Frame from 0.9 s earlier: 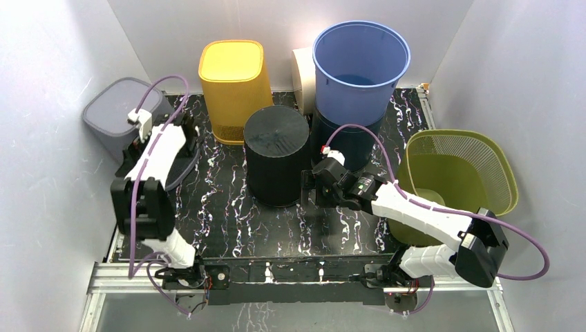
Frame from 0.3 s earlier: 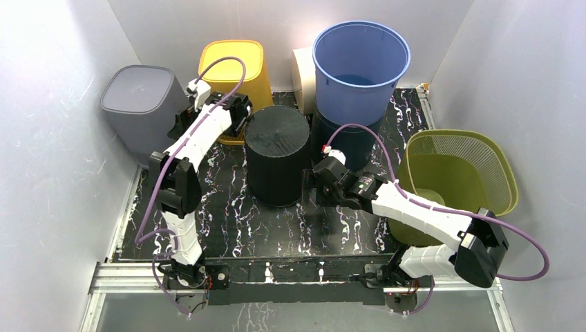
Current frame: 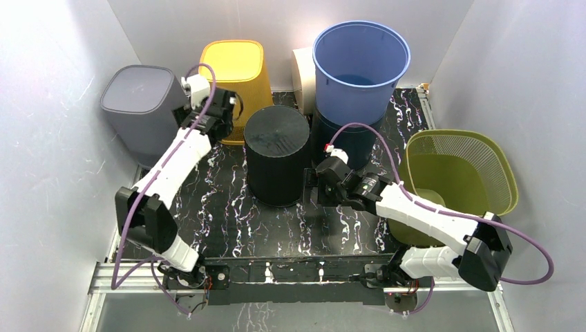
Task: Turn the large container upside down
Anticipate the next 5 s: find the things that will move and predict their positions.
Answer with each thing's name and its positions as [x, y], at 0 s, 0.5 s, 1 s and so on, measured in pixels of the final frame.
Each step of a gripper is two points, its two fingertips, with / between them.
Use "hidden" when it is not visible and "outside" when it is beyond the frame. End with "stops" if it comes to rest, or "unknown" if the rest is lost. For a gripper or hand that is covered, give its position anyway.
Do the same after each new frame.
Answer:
gray square bin: [147, 116] [154, 117] [157, 117] [162, 107] [165, 101] stops
black cylindrical bin: [277, 155] [277, 155] [277, 155] [277, 155] [269, 153] [252, 150] [248, 149] [248, 149] [239, 149] [226, 152] [224, 153]
robot's left gripper: [182, 130]/[207, 119] [138, 133]/[166, 116] [119, 154]/[143, 134] [154, 116]/[177, 103] [166, 113]/[192, 102] [174, 111]/[199, 100] [215, 89]/[235, 83] [301, 118]/[327, 124] [265, 139]/[293, 143] [195, 164]/[226, 156] [230, 123]/[262, 122]
robot's right gripper: [302, 199]/[327, 200] [303, 200]/[328, 200] [303, 202]/[328, 202] [304, 192]/[330, 193] [296, 160]/[320, 163] [246, 176]/[264, 171] [333, 115]/[365, 118] [357, 64]/[395, 74] [373, 47]/[409, 58] [382, 52]/[414, 64] [399, 63]/[419, 71]

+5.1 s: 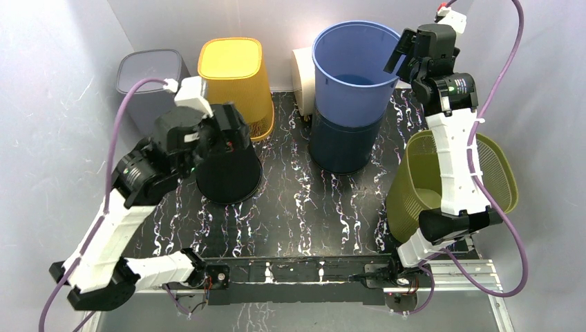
black cylindrical bin: [224, 153] [222, 153] [200, 154] [188, 156] stops
large blue bucket: [358, 78] [351, 84] [353, 90] [363, 95] [349, 92] [342, 90] [342, 90] [342, 90] [342, 90] [334, 89] [321, 88]
dark navy bucket: [346, 135] [340, 141] [349, 149] [368, 154] [352, 151] [337, 148] [332, 147] [332, 147] [332, 147] [326, 145] [317, 143]
robot's left gripper: [218, 130]/[250, 127] [270, 136]/[298, 141] [222, 151]/[250, 151] [206, 148]/[236, 144] [236, 71]/[262, 80] [295, 68]/[317, 86] [343, 89]/[363, 118] [343, 93]/[360, 125] [343, 92]/[356, 120] [347, 100]/[349, 106] [349, 101]/[349, 102]
robot's right gripper: [395, 62]/[420, 71] [403, 63]/[403, 63] [402, 64]/[402, 64] [412, 64]/[412, 64] [391, 59]/[391, 59] [374, 53]/[395, 67] [409, 80]/[437, 92] [381, 117]/[406, 128] [374, 129]/[397, 139] [372, 131]/[391, 140] [366, 132]/[382, 140]

